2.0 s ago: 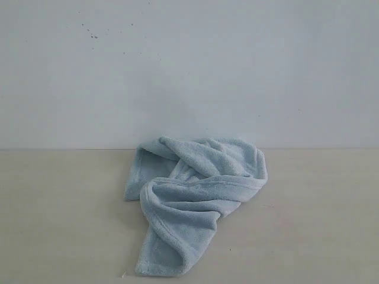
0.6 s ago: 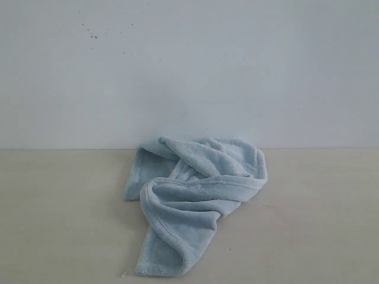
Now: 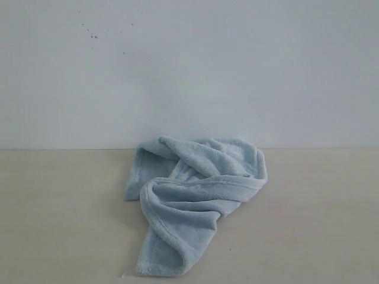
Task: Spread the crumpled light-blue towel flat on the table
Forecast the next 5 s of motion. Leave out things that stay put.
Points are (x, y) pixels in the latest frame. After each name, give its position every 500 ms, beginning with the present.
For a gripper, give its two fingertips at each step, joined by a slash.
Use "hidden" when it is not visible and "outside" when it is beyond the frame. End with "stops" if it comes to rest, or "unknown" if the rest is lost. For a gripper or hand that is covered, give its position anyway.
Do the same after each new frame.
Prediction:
light-blue towel: (193, 196) (193, 196) (193, 196) (193, 196) (193, 196) (193, 196) (193, 196) (192, 191) (184, 193) (180, 216) (189, 231)
robot's left gripper: outside (40, 139)/(42, 139) (118, 188)/(119, 188) (71, 175)/(73, 176) (171, 223)/(172, 225) (137, 177)/(146, 181) (143, 195)/(170, 190) (167, 188)/(170, 187) (193, 98)/(194, 98) (159, 276)/(160, 276) (128, 263)/(143, 275)
robot's right gripper: outside outside (312, 239)/(312, 239) outside outside (349, 219)/(350, 219) (340, 206)/(341, 206) (338, 205)/(339, 205) (328, 205)/(329, 205) (322, 221)/(330, 220) (279, 231)/(300, 233)

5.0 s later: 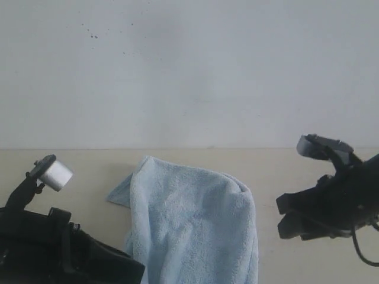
light-blue towel: (189, 231) (189, 231) (189, 231) (191, 230) (193, 222) (174, 215) (173, 233) (183, 245) (187, 250) stops
robot's left gripper: (128, 263)/(143, 275) (134, 271)/outside outside outside (93, 151)/(95, 154) outside (28, 190)/(31, 193) (50, 189)/(58, 195) (45, 185)/(70, 200) (48, 183)/(73, 198) (45, 181)/(71, 196)
robot's right gripper: (279, 231)/(300, 233) (250, 218)/(276, 221) (218, 219)/(237, 220) (238, 207)/(238, 207) (327, 144)/(328, 144) outside (269, 175)/(286, 170) (260, 170)/(291, 158) (291, 228)/(321, 210) (294, 247)/(307, 240) (299, 239)/(301, 238)

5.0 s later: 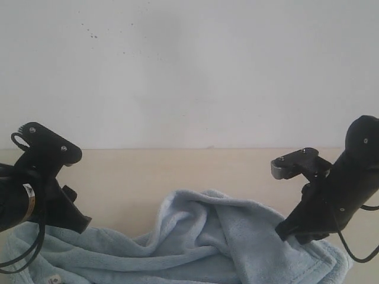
light-blue towel: (187, 250) (186, 249) (186, 249) (185, 249) (185, 249) (186, 248) (188, 246) (214, 246) (219, 248) stops
robot's left gripper: (45, 181)/(71, 196) (56, 177)/(81, 192) (61, 174)/(86, 189) (61, 174)/(86, 188) (66, 176)/(91, 191) (79, 178)/(102, 193) (59, 168)/(82, 180) (45, 173)/(49, 173) (65, 210)/(82, 219) (43, 220)/(79, 210) (56, 234)/(87, 223)
robot's right gripper: (299, 239)/(301, 238) (289, 242)/(311, 231) (296, 244)/(297, 244) (288, 249)/(306, 242) (287, 243)/(304, 233) (287, 257)/(303, 249) (306, 213)/(306, 213) outside outside outside outside

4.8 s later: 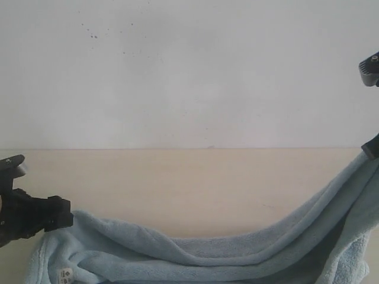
light-blue towel: (218, 249) (216, 248) (196, 236) (175, 223) (173, 227) (193, 250) (197, 254) (198, 255) stops
robot's left gripper: (37, 229)/(73, 220) (69, 225)/(75, 223) (65, 128)/(68, 127) outside outside (7, 194)/(10, 194) (30, 211)/(42, 210) (1, 175)/(42, 174) (90, 178)/(92, 178) (102, 187)/(103, 186) (116, 189)/(117, 188)
robot's right gripper: outside outside outside outside outside outside (344, 169)/(344, 169) (331, 152)/(357, 144) outside (335, 186)/(335, 186) (296, 182)/(297, 182)

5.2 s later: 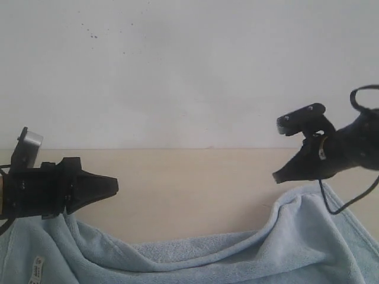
light-blue towel: (198, 257) (198, 257) (198, 257) (199, 255) (200, 251) (206, 244) stops
robot's left gripper: (117, 186)/(118, 185) (100, 209)/(101, 208) (109, 197)/(110, 196) (110, 196)/(111, 195) (122, 172)/(123, 171) (124, 172)/(125, 171) (93, 192)/(94, 193) (66, 245)/(68, 246) outside outside outside
robot's right gripper: (300, 170)/(300, 170) (323, 200)/(323, 200) (284, 200)/(284, 200) (282, 202)/(282, 202) (292, 198)/(292, 198) (331, 193)/(331, 193) (324, 158)/(341, 160) (373, 263)/(373, 263) outside outside outside

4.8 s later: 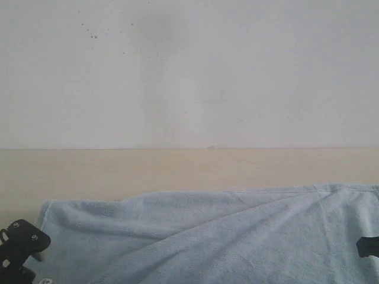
robot's left gripper: outside (58, 231)/(59, 233) (26, 207)/(28, 209) (82, 253)/(83, 255) (69, 239)/(71, 241) (69, 239)/(71, 240) (74, 237)/(75, 239) (66, 218)/(68, 219) (75, 211)/(77, 213) (97, 186)/(99, 187) (33, 188)/(46, 188)

